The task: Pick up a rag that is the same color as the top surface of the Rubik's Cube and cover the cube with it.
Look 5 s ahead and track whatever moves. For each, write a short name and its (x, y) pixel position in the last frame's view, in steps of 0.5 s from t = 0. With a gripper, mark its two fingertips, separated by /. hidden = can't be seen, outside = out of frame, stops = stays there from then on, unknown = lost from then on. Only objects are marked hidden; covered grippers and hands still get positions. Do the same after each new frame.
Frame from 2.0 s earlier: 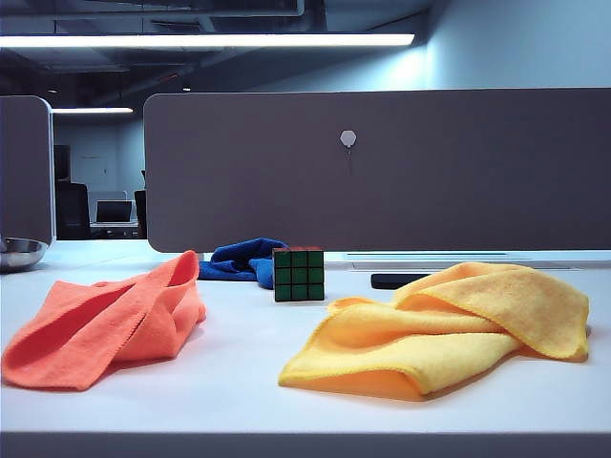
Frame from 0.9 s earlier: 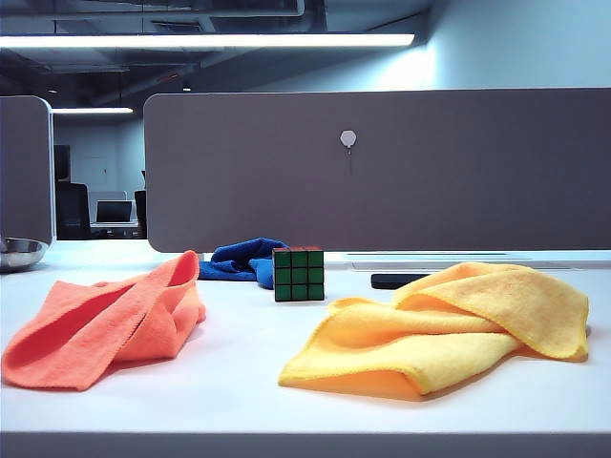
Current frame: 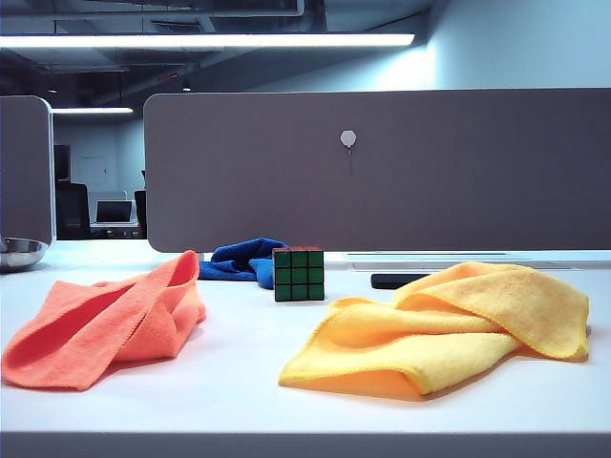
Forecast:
robot's left gripper: outside outside outside outside outside outside (10, 9)/(11, 9) (80, 62)/(81, 62) (74, 97)/(75, 97) (71, 225)/(114, 224) (82, 247)/(144, 245)
robot's right gripper: outside outside outside outside outside outside outside (510, 6)/(510, 6) (477, 9)/(477, 9) (471, 12)/(471, 12) (471, 14)/(471, 14)

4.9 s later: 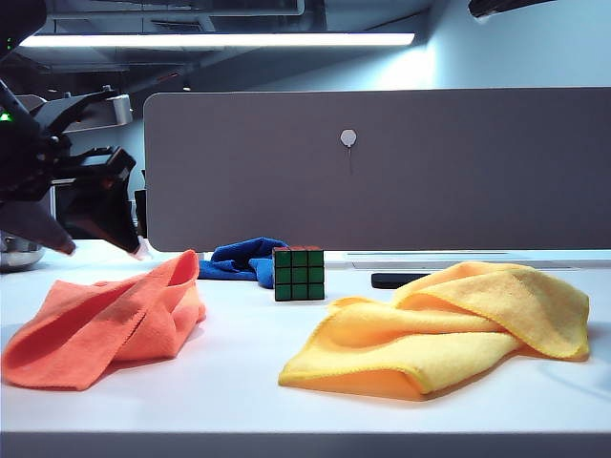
orange-red rag: (109, 326) (109, 326) (109, 327) (104, 332) (186, 265) (218, 194) (236, 168) (266, 193) (265, 181) (289, 194) (298, 236)
robot's left gripper: (71, 250)/(134, 251) (126, 247)/(181, 227) (86, 261)/(149, 252) (84, 318)/(146, 313) (172, 244)/(173, 243) (205, 98)/(206, 97) (226, 66)/(227, 65) (287, 108)/(288, 108) (275, 95)/(276, 94) (309, 114)/(310, 113) (323, 187)/(324, 186)
robot's right gripper: (471, 14)/(471, 14) (471, 14)/(471, 14) (471, 15)/(471, 15) (471, 17)/(471, 17) (472, 18)/(472, 18) (472, 18)/(472, 18) (468, 38)/(468, 38) (466, 35)/(466, 35) (466, 36)/(466, 36) (468, 41)/(468, 41) (467, 36)/(467, 36)

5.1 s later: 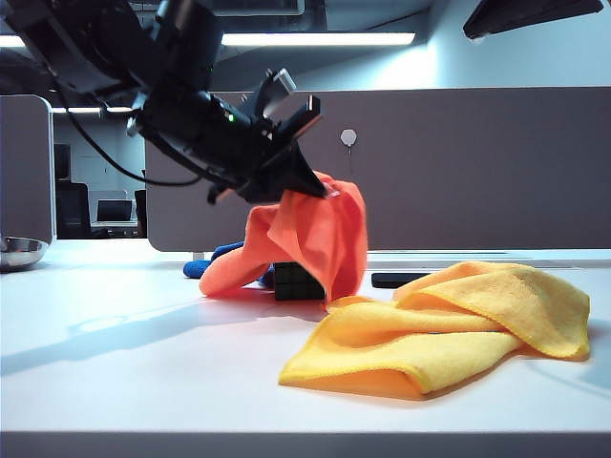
orange-red rag: (299, 242) (311, 248) (313, 250) (308, 269) (304, 271) (301, 263) (295, 252) (286, 242) (284, 272) (284, 281) (284, 283)
robot's left gripper: (325, 191)/(326, 190) (313, 218)/(367, 188) (317, 221)/(369, 184) (261, 315)/(328, 290) (233, 307)/(298, 299) (246, 247)/(309, 227) (248, 201)/(312, 167) (258, 141)/(317, 101) (197, 214)/(266, 189) (135, 218)/(202, 225) (153, 147)/(158, 148)
robot's right gripper: (466, 36)/(466, 36) (466, 34)/(466, 34) (466, 34)/(466, 34) (466, 34)/(466, 34) (466, 34)/(466, 34) (465, 34)/(465, 34) (465, 34)/(465, 34) (465, 34)/(465, 34) (465, 34)/(465, 34) (465, 33)/(465, 33) outside

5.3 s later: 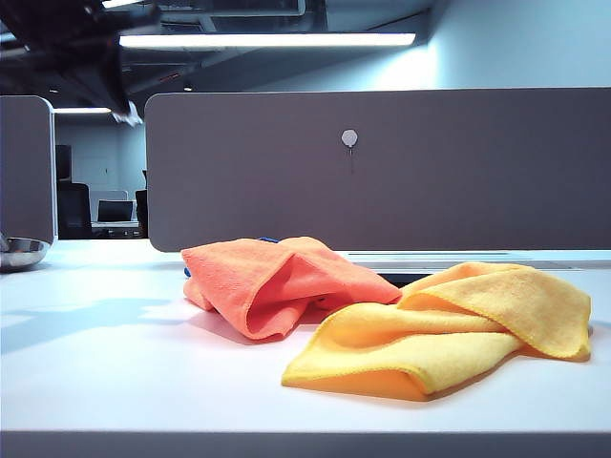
robot's left gripper: (128, 112)/(129, 112) (105, 68)/(106, 67) (61, 106)/(62, 106) outside outside outside outside outside outside outside outside

